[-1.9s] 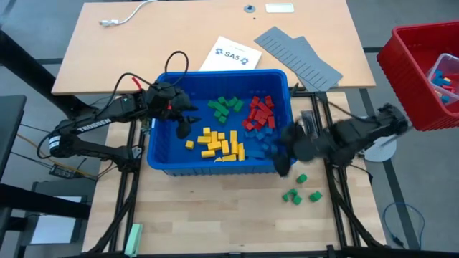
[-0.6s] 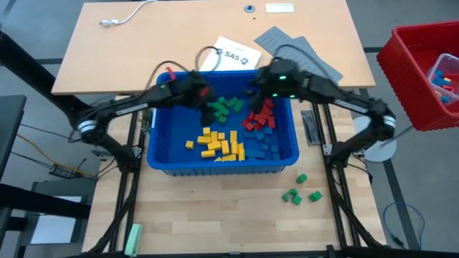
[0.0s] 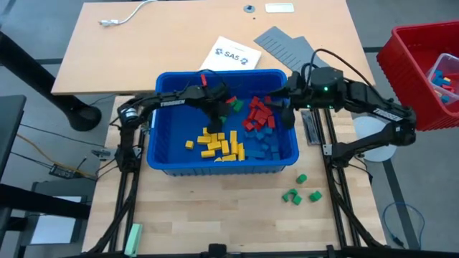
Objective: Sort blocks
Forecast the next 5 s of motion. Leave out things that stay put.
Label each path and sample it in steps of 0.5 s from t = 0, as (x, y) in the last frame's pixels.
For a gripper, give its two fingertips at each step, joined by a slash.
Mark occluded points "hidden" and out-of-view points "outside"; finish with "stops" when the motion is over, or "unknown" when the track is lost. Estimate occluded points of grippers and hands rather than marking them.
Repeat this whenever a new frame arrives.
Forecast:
green cube block: (222, 119) hidden hidden hidden (229, 85) (230, 84) (232, 87) (235, 90) (249, 124) (267, 166) (279, 181)
robot's left gripper: (222, 117)/(222, 124) (224, 117)/(222, 124) (223, 118)/(222, 123) (225, 95)/(225, 102) (231, 84)/(230, 90) (231, 85)/(230, 90) (231, 86)/(230, 92) (224, 76)/(223, 86) (200, 74)/(203, 84) (196, 76)/(199, 87) (196, 76)/(199, 86)
robot's right gripper: (264, 103)/(267, 95) (261, 109)/(263, 101) (259, 112)/(261, 104) (257, 110)/(260, 102) (229, 98)/(231, 86) (227, 87)/(232, 74) (226, 86)/(229, 78) (231, 86)/(234, 80) (244, 117)/(246, 110) (267, 171)/(267, 165) (281, 193)/(282, 187)

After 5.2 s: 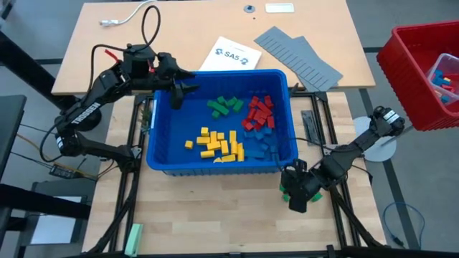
robot's left gripper: (196, 76)/(199, 86) (195, 76)/(199, 87) (195, 77)/(198, 87) (195, 77)/(198, 87) (195, 78)/(198, 88) (195, 82)/(198, 92) (200, 78)/(204, 88) (212, 88)/(217, 96) (211, 105)/(216, 111) (214, 111)/(219, 116) (216, 112)/(221, 117)
robot's right gripper: (284, 191)/(284, 185) (291, 194)/(293, 189) (289, 188)/(293, 184) (290, 194)/(297, 183) (269, 156)/(273, 144) (242, 106)/(248, 95) (236, 103)/(240, 95) (259, 90)/(264, 81) (264, 100)/(268, 93) stops

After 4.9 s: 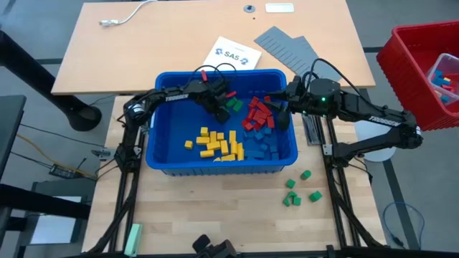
green cube block: hidden hidden hidden (225, 95) (222, 91) (222, 96) (225, 99) (238, 112) (255, 163) hidden hidden
robot's left gripper: (216, 112)/(221, 117) (215, 115)/(220, 120) (224, 111)/(226, 116) (226, 89)/(228, 95) (220, 88)/(219, 93) (224, 99)/(223, 104) (226, 100)/(224, 107) (215, 87)/(213, 96) (211, 90)/(211, 99) stops
robot's right gripper: (264, 101)/(267, 94) (264, 101)/(267, 94) (264, 103)/(266, 96) (246, 116)/(247, 108) (225, 105)/(231, 92) (219, 103)/(226, 91) (221, 99)/(224, 94) (234, 108)/(238, 101) (253, 170)/(252, 163) (288, 200)/(288, 194) (305, 192)/(306, 186)

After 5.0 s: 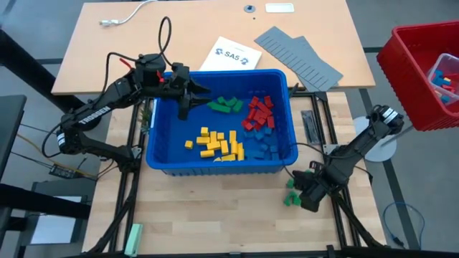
robot's left gripper: (210, 91)/(211, 100) (210, 91)/(211, 100) (209, 89)/(211, 98) (213, 84)/(216, 93) (218, 99)/(218, 107) (218, 102)/(217, 110) (218, 104)/(217, 112) (218, 107)/(217, 114) (216, 115)/(215, 118) (225, 104)/(226, 107) (230, 99)/(231, 100)
robot's right gripper: (305, 192)/(306, 186) (305, 192)/(307, 183) (304, 182)/(307, 173) (281, 144)/(286, 135) (276, 138)/(281, 130) stops

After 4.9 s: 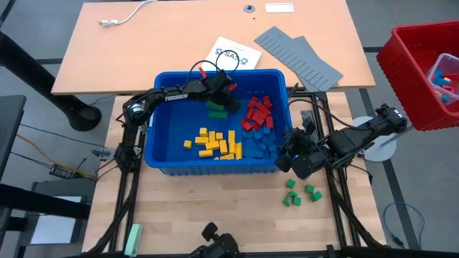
long green block: (217, 115) (217, 115) (217, 115) (217, 115) (216, 120) (216, 120) (216, 120) (213, 124) (213, 125) (209, 129) (209, 130)
long green block: (215, 106) (215, 106) (215, 106) (215, 107) (214, 113) (214, 113) (214, 113) (212, 117) (212, 118) (209, 121) (209, 122)
robot's left gripper: (229, 98)/(231, 99) (226, 97)/(228, 97) (220, 97)/(222, 97) (221, 103)/(223, 104) (226, 103)/(229, 104) (218, 98)/(221, 99) (221, 104)/(223, 105) (231, 100)/(233, 102) (233, 103)/(235, 105) (224, 114)/(225, 116) (237, 104)/(239, 106)

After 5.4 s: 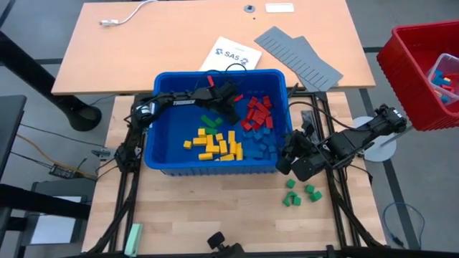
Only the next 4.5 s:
green block: hidden hidden (218, 110) (218, 110) hidden hidden hidden (227, 105) (227, 103) (228, 101)
robot's left gripper: (231, 111)/(232, 113) (231, 101)/(233, 104) (216, 108)/(216, 111) (219, 112)/(221, 117) (215, 116)/(220, 124) (218, 120)/(222, 127) (223, 112)/(225, 117) (228, 105)/(229, 110) (232, 94)/(230, 99) (233, 101)/(230, 106)
robot's right gripper: (275, 142)/(280, 135) (274, 145)/(279, 137) (274, 144)/(279, 137) (273, 140)/(278, 133) (273, 141)/(278, 133) (273, 141)/(278, 134) (273, 140)/(278, 133) (260, 134)/(264, 125) (234, 114)/(239, 102) (221, 103)/(227, 92)

